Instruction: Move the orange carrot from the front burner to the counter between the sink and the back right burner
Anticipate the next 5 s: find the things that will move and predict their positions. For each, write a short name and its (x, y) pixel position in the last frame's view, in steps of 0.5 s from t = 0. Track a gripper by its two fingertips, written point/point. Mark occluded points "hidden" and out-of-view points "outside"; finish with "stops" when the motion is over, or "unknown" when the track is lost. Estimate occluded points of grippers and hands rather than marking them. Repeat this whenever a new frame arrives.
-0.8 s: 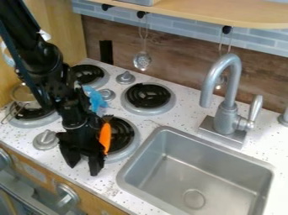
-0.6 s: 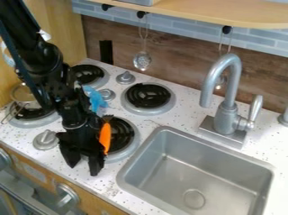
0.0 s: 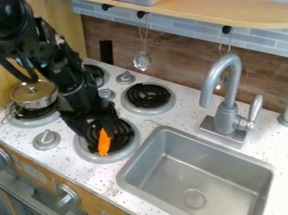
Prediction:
orange toy carrot: (105, 137) (105, 137) (105, 137) (105, 137) (104, 140) (117, 139) (144, 125) (162, 118) (169, 120) stops
black robot gripper: (85, 136)/(112, 136) (82, 129)/(109, 124) (91, 140)/(116, 133) (93, 141)/(115, 134) (95, 142)/(114, 136) (109, 138)/(126, 135) (141, 119)/(156, 122) (162, 111)/(175, 116) (171, 113)/(182, 118) (172, 114)/(183, 121) (169, 115)/(184, 122)

